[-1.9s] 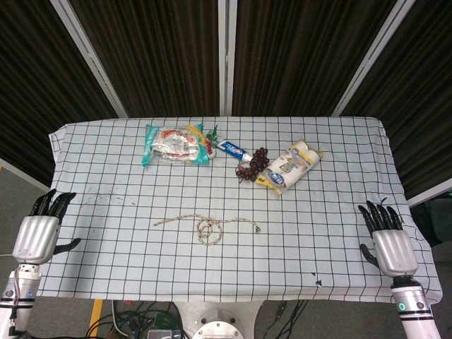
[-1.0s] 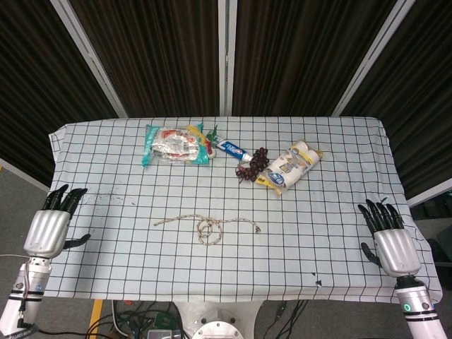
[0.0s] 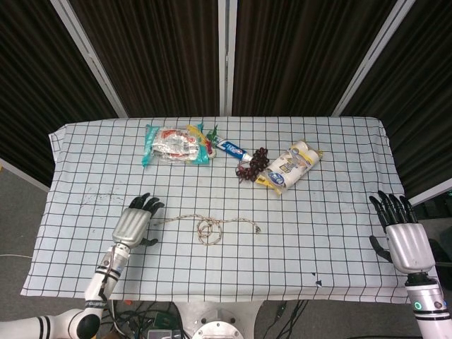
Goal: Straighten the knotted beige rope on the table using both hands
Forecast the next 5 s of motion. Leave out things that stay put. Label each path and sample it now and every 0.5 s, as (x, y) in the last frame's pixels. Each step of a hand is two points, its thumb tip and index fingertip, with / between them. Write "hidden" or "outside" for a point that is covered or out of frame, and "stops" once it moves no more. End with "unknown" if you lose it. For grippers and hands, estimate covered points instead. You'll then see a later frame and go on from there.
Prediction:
left robot hand: (157, 240)/(164, 205) (167, 237)/(174, 208) (165, 231)/(169, 213) (165, 228)/(166, 217) (163, 225)/(164, 220) (163, 224)/(163, 220) (164, 224)/(164, 220) (164, 223)/(165, 220) (163, 222)/(163, 219) (160, 222)/(160, 218) (158, 221)/(159, 218)
right robot hand: (371, 237)/(370, 196) (371, 237)/(370, 198) (369, 239)/(368, 200) (368, 240)/(367, 201) (369, 240)/(368, 201) (369, 240)/(369, 201) (369, 239)/(369, 201) (369, 239)/(369, 201) (365, 241)/(364, 202) (338, 246)/(330, 209) (293, 240)/(282, 206)

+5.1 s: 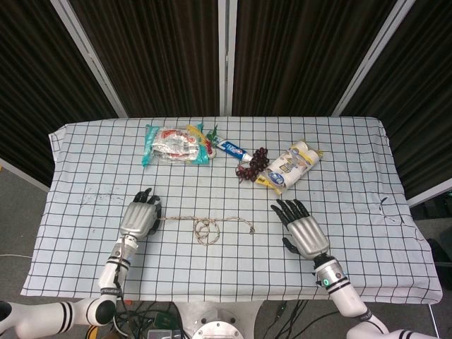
beige rope: (204, 227) (203, 227) (202, 226) (201, 226) (201, 225) (201, 225) (201, 225) (201, 225) (203, 225) (207, 222) (215, 222)
left robot hand: (158, 220)/(159, 218) (157, 220)/(157, 217) (153, 219)/(154, 215) (152, 219)/(152, 216) (151, 219)/(151, 216) (150, 219)/(151, 216) (150, 219)/(150, 216) (150, 219)/(150, 216) (147, 218)/(148, 214) (139, 213)/(140, 210) (126, 213)/(127, 210)
right robot hand: (284, 238)/(272, 206) (259, 228)/(249, 196) (244, 231)/(237, 192) (239, 229)/(232, 190) (240, 224)/(234, 199) (243, 220)/(239, 209) (245, 218)/(242, 214) (247, 219)/(245, 215) (251, 218)/(250, 215) (266, 219)/(266, 215) (297, 224)/(297, 220)

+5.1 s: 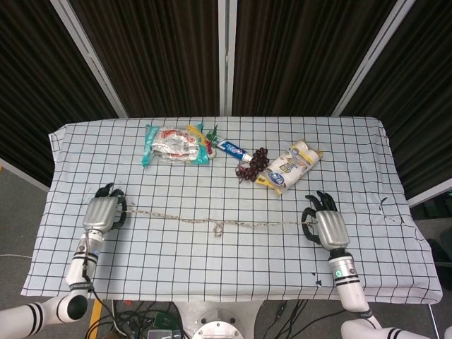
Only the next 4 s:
beige rope: (216, 222) (223, 225) stops
left robot hand: (124, 213)/(124, 210) (120, 214)/(120, 211) (115, 216)/(115, 213) (117, 218)/(117, 214) (117, 218)/(117, 215) (118, 218)/(118, 215) (117, 218)/(118, 206) (104, 225)/(104, 198) (86, 238)/(82, 204)
right robot hand: (304, 225)/(304, 221) (324, 228)/(324, 225) (337, 230)/(336, 227) (335, 233)/(335, 229) (336, 234)/(335, 227) (338, 235)/(339, 213) (346, 232)/(354, 195) (369, 235)/(379, 196) (391, 248)/(397, 208)

